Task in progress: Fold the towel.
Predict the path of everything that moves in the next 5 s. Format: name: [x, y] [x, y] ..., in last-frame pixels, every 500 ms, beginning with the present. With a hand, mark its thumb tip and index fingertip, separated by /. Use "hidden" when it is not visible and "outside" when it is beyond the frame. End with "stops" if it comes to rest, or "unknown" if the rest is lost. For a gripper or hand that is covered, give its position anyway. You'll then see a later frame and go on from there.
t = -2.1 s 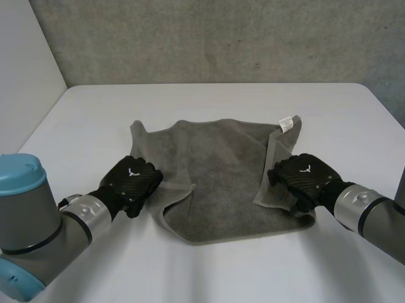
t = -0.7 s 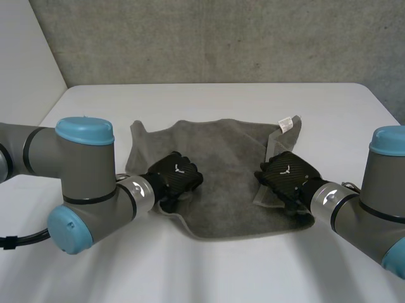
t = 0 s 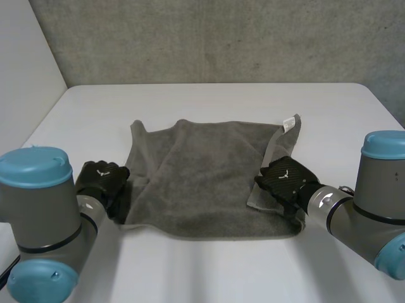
grey towel: [211, 180] [211, 181] [211, 181] [212, 181] [212, 180] [212, 179] [212, 177] [212, 174] stops
left hand: [121, 203]/[128, 178] [122, 218]/[142, 175] [125, 213]/[145, 181] [127, 208]/[147, 186] [125, 203]/[144, 187] [119, 198]/[137, 183] [118, 197]/[136, 182] [114, 193]/[133, 178] [113, 193]/[132, 178] [114, 191]/[132, 176] [112, 189]/[130, 173]
right hand: [285, 215]/[258, 186] [285, 215]/[258, 187] [286, 216]/[259, 187] [286, 217]/[259, 187] [279, 216]/[249, 191] [266, 214]/[230, 196] [269, 217]/[237, 202] [272, 216]/[241, 200] [281, 210]/[251, 194] [283, 197]/[257, 179] [304, 197]/[271, 165]

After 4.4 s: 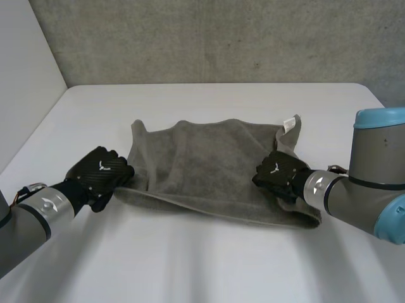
grey towel: [213, 172] [214, 172] [214, 173] [214, 173] [214, 173] [214, 173] [214, 173] [200, 141] [187, 109] [194, 105] [201, 101]
left hand: [114, 191]/[132, 176] [112, 189]/[131, 174] [111, 187]/[129, 171] [112, 188]/[129, 172] [112, 189]/[130, 173] [113, 189]/[130, 173] [113, 189]/[130, 173] [84, 142]/[94, 128] [56, 95]/[58, 84] [66, 98]/[69, 87] [76, 102]/[80, 90]
right hand: [278, 197]/[254, 182] [300, 197]/[269, 168] [321, 197]/[283, 154] [305, 205]/[266, 172] [288, 212]/[249, 189] [281, 214]/[246, 198] [282, 213]/[253, 200] [317, 132]/[300, 118] [353, 52]/[347, 37] [349, 62]/[342, 47] [345, 73]/[338, 58]

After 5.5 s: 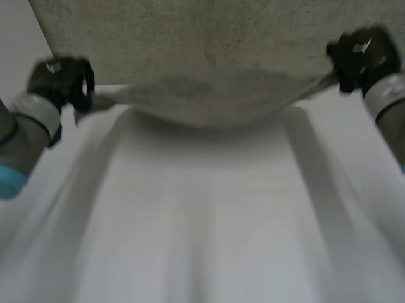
grey towel: [209, 98] [211, 121] [213, 145] [215, 168] [217, 172] [218, 177] [245, 180] [272, 188] [248, 188] [237, 191] [231, 192]
left hand: [87, 105]/[91, 93] [95, 116]/[99, 105] [103, 127]/[107, 117] [111, 138]/[115, 128] [117, 157]/[122, 123] [123, 177]/[130, 117] [120, 176]/[126, 117] [119, 175]/[125, 114] [138, 176]/[147, 113] [186, 182]/[206, 117] [202, 193]/[221, 130]
right hand: [341, 84]/[333, 68] [340, 103]/[333, 88] [339, 123]/[332, 108] [338, 142]/[331, 128] [334, 175]/[323, 152] [330, 208]/[316, 175] [333, 201]/[325, 187] outside [254, 156]/[237, 128] [289, 212]/[266, 167] [292, 225]/[275, 193]

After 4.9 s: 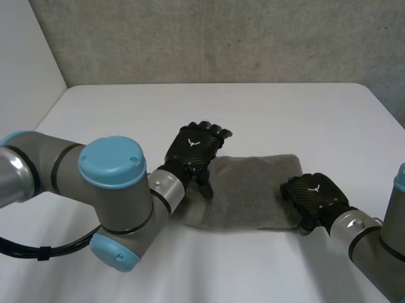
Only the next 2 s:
grey towel: [233, 193] [226, 191] [221, 191] [221, 197] [220, 201]
left hand: [209, 196]/[230, 134] [173, 179]/[185, 114] [159, 177]/[167, 112] [181, 199]/[190, 136] [198, 217]/[208, 156]
right hand: [302, 230]/[284, 198] [253, 202]/[236, 175] [229, 190]/[213, 163] [245, 204]/[227, 165] [257, 215]/[239, 166]

